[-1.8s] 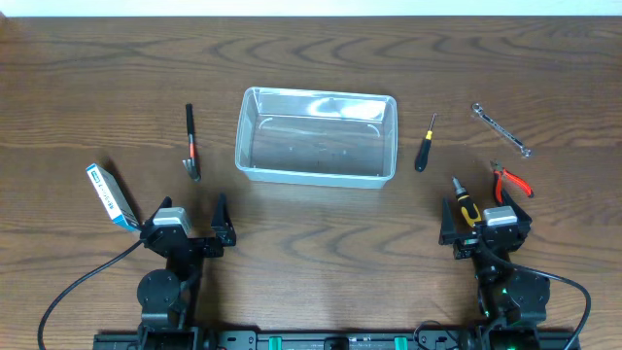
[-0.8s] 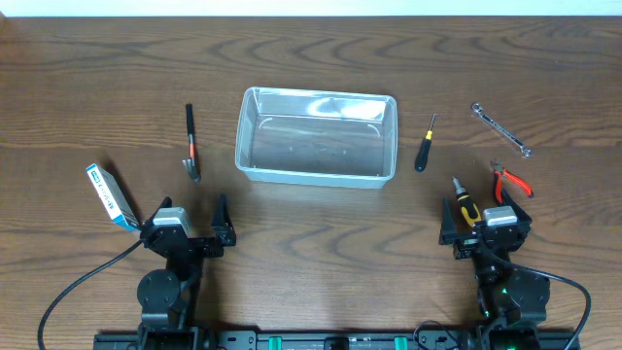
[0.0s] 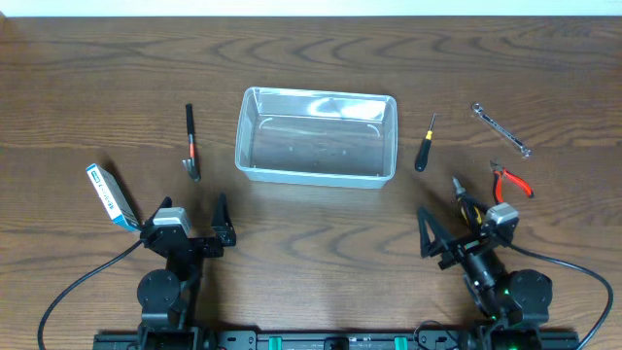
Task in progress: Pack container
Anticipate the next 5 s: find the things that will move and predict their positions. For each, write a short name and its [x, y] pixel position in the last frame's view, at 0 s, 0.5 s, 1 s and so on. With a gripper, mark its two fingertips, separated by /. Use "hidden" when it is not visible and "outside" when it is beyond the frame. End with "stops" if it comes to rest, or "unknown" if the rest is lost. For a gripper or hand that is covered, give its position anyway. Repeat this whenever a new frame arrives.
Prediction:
clear plastic container: [317, 137] [317, 137] [317, 137] [317, 137] [317, 137] [322, 138] [331, 138] stops
robot's left gripper: [171, 197]/[221, 195] [171, 197]/[219, 193] [153, 190]/[209, 183] [143, 195]/[203, 190] [152, 197]/[210, 191] [153, 197]/[210, 191] [153, 197]/[210, 191] [153, 197]/[210, 191] [153, 197]/[210, 191] [153, 203]/[210, 197] [153, 203]/[210, 197]
robot's right gripper: [419, 210]/[458, 195] [420, 188]/[464, 176] [432, 147]/[463, 140] [389, 143]/[389, 143] [379, 149]/[379, 149] [389, 152]/[389, 152] [401, 146]/[401, 146] [386, 147]/[394, 144] [422, 106]/[476, 118] [413, 112]/[457, 136] [429, 117]/[470, 145]

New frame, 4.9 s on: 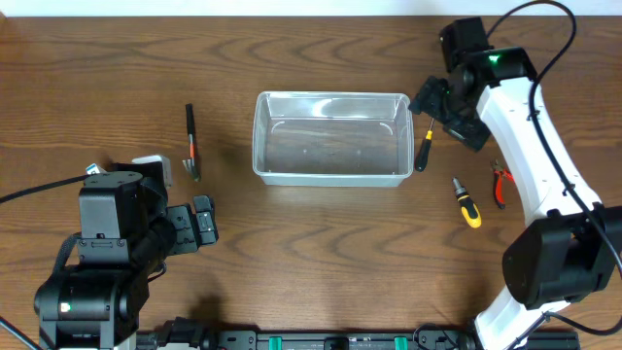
robot's right gripper: [424, 113]/[464, 140] [424, 134]/[463, 158] [415, 144]/[454, 165] [416, 142]/[447, 159] [414, 148]/[445, 166] [415, 150]/[436, 162] [419, 154]/[429, 159] [421, 155]/[427, 158] stops

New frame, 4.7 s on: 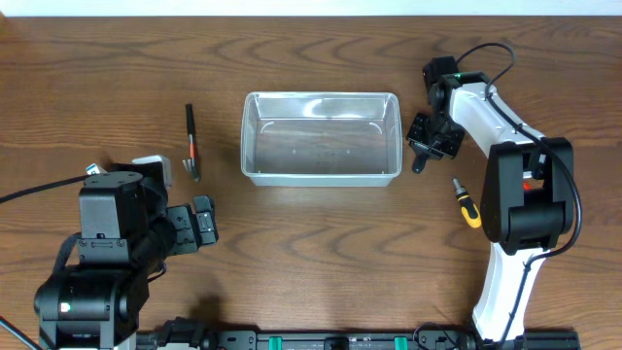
thin black-handled screwdriver: [425, 146] [432, 142] [405, 123] [374, 114] [329, 143] [328, 152] [327, 162] [326, 169] [326, 169] [329, 169] [333, 169]
robot's right gripper: [421, 154]/[426, 156] [429, 147]/[435, 150] [438, 117]/[444, 119] [363, 124]/[367, 118] [338, 152]/[339, 146] [339, 164]/[340, 158] [338, 166]/[341, 150] [356, 142]/[356, 142] [376, 135]/[376, 135] [391, 137]/[391, 137] [399, 137]/[399, 137]

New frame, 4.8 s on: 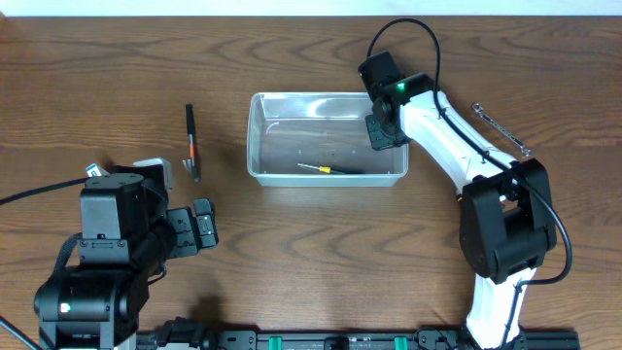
robot's left gripper: [154, 207]/[211, 201] [154, 207]/[211, 201] [154, 207]/[211, 201] [154, 211]/[211, 205] [154, 214]/[211, 208] [155, 222]/[212, 215] stops
robot's right gripper: [395, 137]/[395, 137] [385, 133]/[397, 130] [444, 117]/[506, 116] [465, 201]/[528, 217] [458, 201]/[512, 220] [439, 191]/[487, 205] [440, 187]/[487, 190] [441, 187]/[486, 186] [435, 194]/[479, 192] [435, 195]/[476, 194] [439, 198]/[469, 198]

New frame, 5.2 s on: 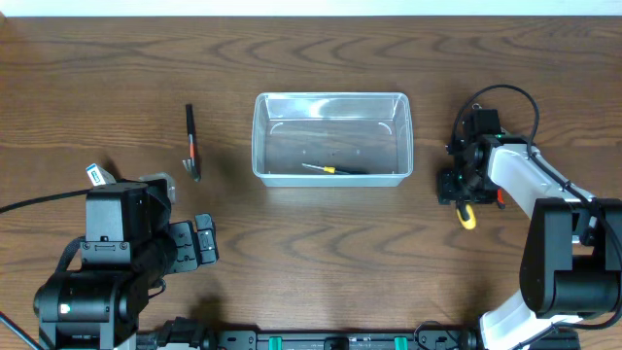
stubby yellow and black screwdriver: [463, 204] [460, 204] [457, 204] [439, 173] [420, 142] [382, 140] [350, 156] [347, 163] stops
robot's right gripper: [441, 199]/[466, 198] [447, 199]/[460, 199] [449, 199]/[458, 199] [449, 196]/[458, 196] [432, 127]/[441, 123] [348, 136]/[351, 126] [340, 162]/[342, 155] [335, 173]/[345, 138] [388, 93]/[436, 74] [460, 119]/[514, 128] [488, 169]/[548, 180]

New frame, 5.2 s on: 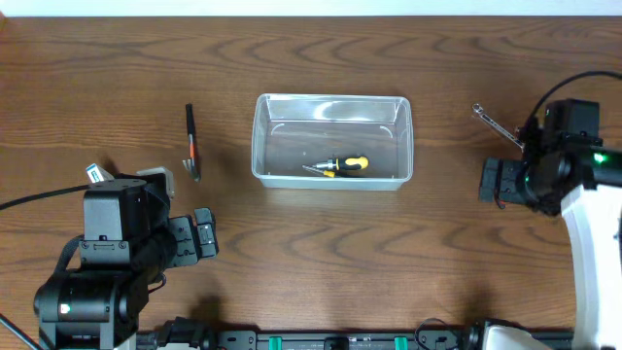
red-handled pliers: [509, 184] [509, 184] [509, 184] [509, 184] [509, 183] [509, 183] [502, 186] hidden hidden [367, 143] [367, 145]
robot's right gripper: [482, 187]/[536, 196] [479, 187]/[526, 194] [475, 183]/[518, 185] [474, 187]/[514, 187] [486, 186]/[506, 186] [493, 186]/[496, 186] [480, 174]/[483, 174] [385, 110]/[386, 108] [354, 139]/[355, 137] [363, 142]/[372, 130] [367, 122]/[378, 109]

